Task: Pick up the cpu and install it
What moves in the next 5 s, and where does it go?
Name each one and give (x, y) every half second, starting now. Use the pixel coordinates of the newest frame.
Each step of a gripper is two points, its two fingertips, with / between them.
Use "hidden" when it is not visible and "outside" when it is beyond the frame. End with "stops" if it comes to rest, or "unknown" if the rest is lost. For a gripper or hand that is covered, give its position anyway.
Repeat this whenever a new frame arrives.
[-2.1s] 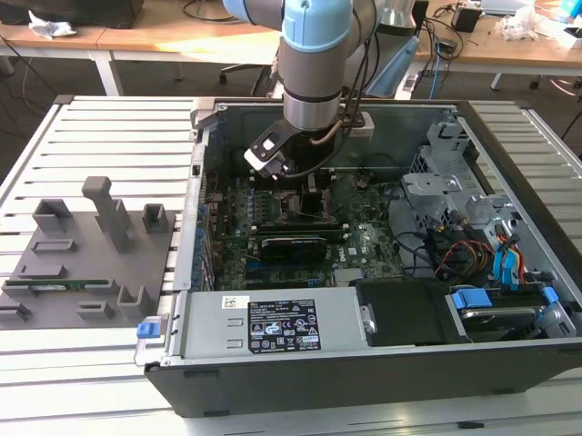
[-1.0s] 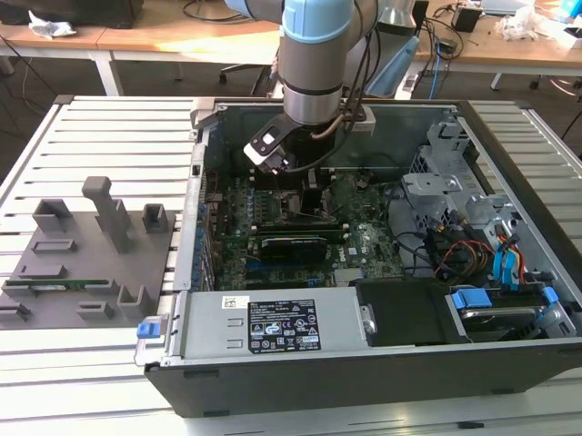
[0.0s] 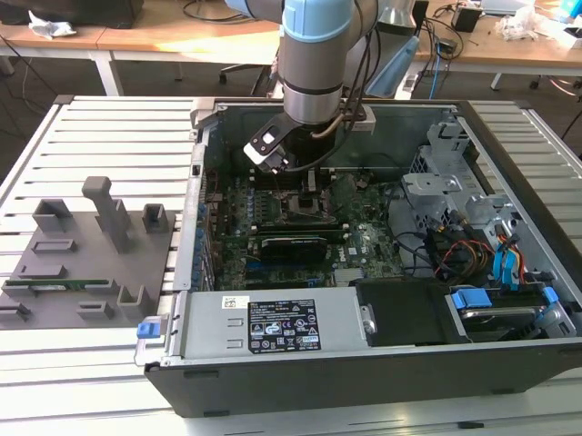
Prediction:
gripper: (305, 207)/(304, 205) (305, 206)/(305, 205) (304, 206)/(304, 206) (304, 207)/(304, 206) (304, 207)/(304, 207) (304, 206)/(304, 206) (305, 201)/(305, 201) (307, 191)/(307, 191) stops

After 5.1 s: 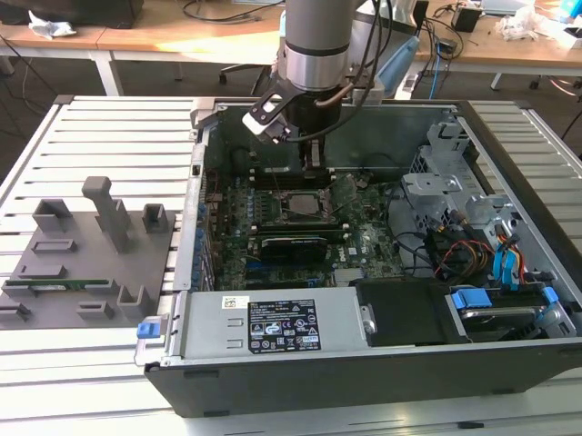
gripper: (308, 186)/(308, 186) (308, 185)/(308, 185) (308, 182)/(308, 182) (309, 180)/(309, 179) (309, 177)/(309, 176) (309, 176)/(309, 176) (315, 176)/(315, 176) (322, 176)/(322, 176) (331, 176)/(330, 176) (333, 176)/(333, 176) (337, 176)/(337, 176)

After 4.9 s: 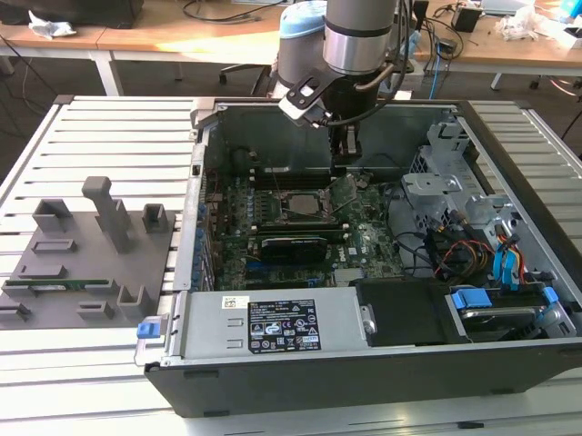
gripper: (336, 176)/(336, 176) (339, 176)/(339, 176) (342, 176)/(342, 176) (343, 176)/(343, 176) (347, 176)/(347, 176) (351, 176)/(351, 176) (353, 176)/(353, 176) (358, 176)/(358, 176) (364, 176)/(364, 176) stops

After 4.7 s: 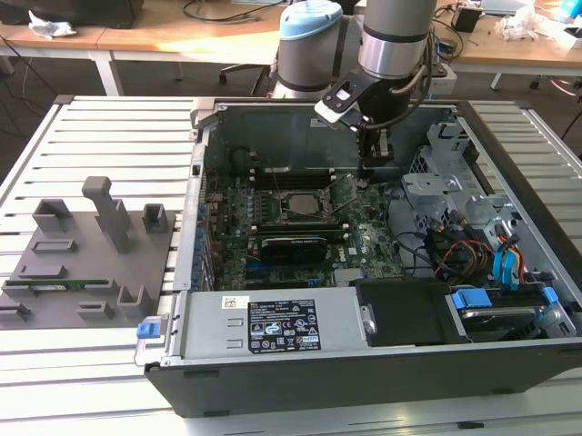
gripper: (364, 178)/(364, 177) (363, 178)/(363, 178) (363, 178)/(363, 178) (363, 179)/(363, 178) (363, 182)/(363, 181) (365, 183)/(365, 183) (365, 187)/(365, 187) (364, 191)/(364, 191) (363, 192)/(363, 191) (357, 192)/(357, 191) (357, 192)/(357, 191)

